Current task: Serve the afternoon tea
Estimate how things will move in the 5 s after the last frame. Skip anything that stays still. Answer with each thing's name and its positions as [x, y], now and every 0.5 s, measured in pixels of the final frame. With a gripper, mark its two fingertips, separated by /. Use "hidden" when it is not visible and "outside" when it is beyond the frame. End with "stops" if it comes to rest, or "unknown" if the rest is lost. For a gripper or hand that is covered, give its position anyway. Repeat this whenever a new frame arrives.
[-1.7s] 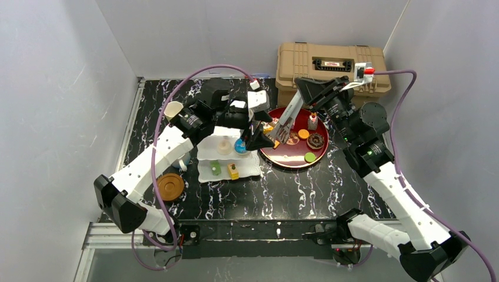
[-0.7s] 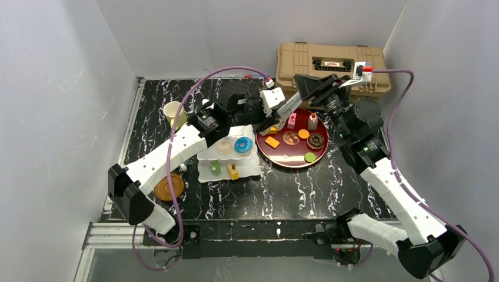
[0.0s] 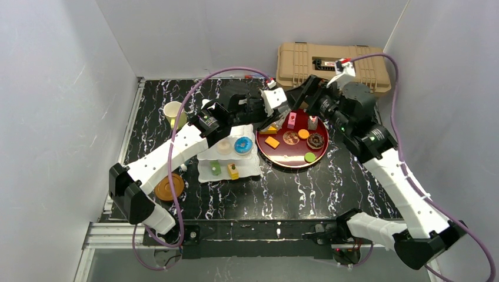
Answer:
metal serving tongs: [286, 110] [286, 109] [286, 108] [289, 110] [293, 103] [293, 103] [293, 103] [293, 104] [299, 106] [307, 109] [312, 112]
robot's left gripper: [278, 113]/[280, 118] [277, 110]/[279, 115] [279, 112]/[281, 117] [281, 118]/[283, 123] [279, 114]/[280, 119] [279, 114]/[280, 119] [279, 114]/[280, 119] [278, 110]/[282, 122] [272, 98]/[282, 124] [213, 46]/[237, 65] [190, 63]/[214, 76]
robot's right gripper: [283, 92]/[301, 96] [279, 99]/[293, 101] [276, 103]/[294, 103] [275, 108]/[293, 103] [278, 109]/[294, 105] [274, 105]/[289, 103] [278, 104]/[288, 103] [282, 104]/[291, 103] [291, 106]/[301, 106] [307, 111]/[317, 111] [311, 103]/[321, 104]

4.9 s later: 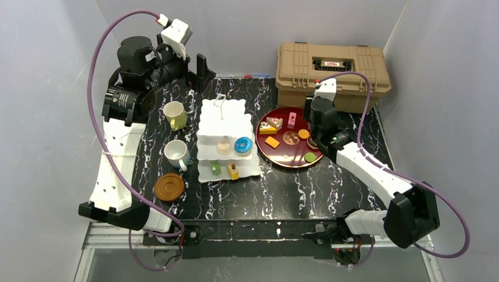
metal serving tongs: [312, 111] [313, 112] [313, 113] [313, 113] [312, 112] [305, 108] [295, 101] [269, 105] [280, 115] [274, 141] [266, 156]
chocolate cake slice with cherry: hidden hidden hidden hidden hidden hidden [285, 111] [257, 114] [269, 125] [265, 151] [258, 164]
robot's left gripper: [191, 59]/[215, 73] [189, 66]/[213, 80] [190, 67]/[214, 81] [190, 67]/[214, 81] [189, 69]/[214, 83] [189, 70]/[214, 84] stops
robot's right gripper: [310, 104]/[320, 104] [312, 104]/[325, 106] [313, 105]/[327, 107] [313, 106]/[325, 108] [311, 105]/[320, 106] [310, 104]/[319, 105] [293, 99]/[303, 98] [264, 100]/[272, 96] [279, 108]/[288, 106] [269, 135]/[279, 134] [262, 153]/[272, 151]

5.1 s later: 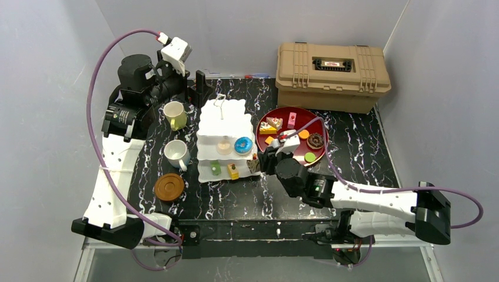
metal serving tongs: [263, 157] [258, 159] [256, 161] [256, 162] [272, 162] [296, 154] [315, 136] [316, 132] stops
chocolate cake slice with cherry: [254, 164] [248, 164] [244, 165] [241, 163] [239, 161] stops
robot's right gripper: [259, 152]/[268, 150] [252, 153]/[262, 151] [247, 158]/[257, 155] [248, 158]/[261, 155] [257, 155]/[266, 153] [294, 141]/[303, 141] [315, 125]/[329, 129] [314, 121]/[330, 126] [315, 123]/[327, 126] [315, 119]/[327, 121] [313, 117]/[328, 119]

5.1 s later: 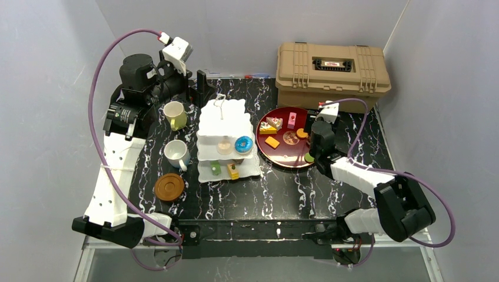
metal serving tongs: [314, 130] [314, 130] [313, 117] [291, 99] [272, 107] [257, 110] [253, 108] [252, 105] [257, 103] [263, 100] [295, 116]
chocolate donut: [314, 141] [313, 139] [307, 126] [277, 106] [260, 120] [249, 123] [246, 124] stops
robot's right gripper: [313, 117]/[328, 119] [314, 117]/[325, 118] [311, 104]/[323, 104] [287, 84]/[298, 79] [264, 96]/[273, 90] [250, 100]/[258, 94] [245, 97]/[252, 91] [243, 96]/[251, 89] [246, 91]/[253, 86] [258, 84]/[265, 79] [291, 99]/[300, 98]

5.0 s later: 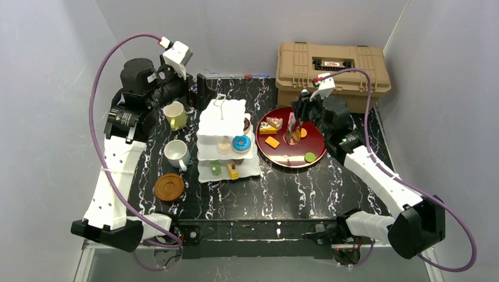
metal serving tongs: [298, 118] [307, 134] [307, 134] [307, 134] [310, 133] [313, 135] [313, 137] [315, 138] [315, 139] [309, 115] [296, 88]
round green macaron: [310, 157] [310, 157] [310, 157] [310, 157] [310, 157] [310, 157] [310, 157] [310, 157] [310, 157] [300, 134] [284, 108]
robot's left gripper: [193, 77]/[216, 91] [196, 84]/[218, 97] [209, 92]/[224, 104] [222, 98]/[222, 98] [210, 86]/[228, 102] [204, 83]/[224, 100] [204, 82]/[224, 99] [202, 81]/[223, 97] [201, 80]/[222, 96] [200, 78]/[222, 94] [196, 77]/[219, 91]
robot's right gripper: [292, 101]/[301, 100] [303, 116]/[311, 115] [303, 116]/[312, 115] [303, 116]/[312, 115] [307, 117]/[316, 116] [310, 117]/[319, 116] [308, 122]/[320, 121] [311, 124]/[320, 123] [311, 127]/[320, 126] [309, 119]/[318, 118] [294, 69]/[304, 67]

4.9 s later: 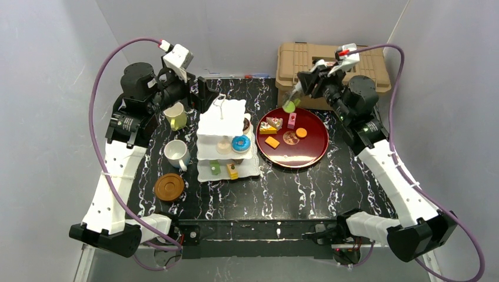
metal serving tongs: [302, 87] [255, 97] [230, 103] [228, 105] [234, 103] [251, 95] [274, 101] [280, 111] [276, 117] [273, 119] [272, 120]
round green macaron: [289, 107] [248, 119] [226, 126] [226, 126] [230, 126] stops
robot's right gripper: [298, 73]/[308, 71] [237, 84]/[246, 78] [219, 93]/[228, 85] [219, 94]/[229, 88] [224, 90]/[236, 83] [238, 82]/[246, 77] [272, 88]/[281, 85] [283, 99]/[290, 98] [270, 104]/[278, 102] [267, 108]/[275, 105] [265, 110]/[273, 106]

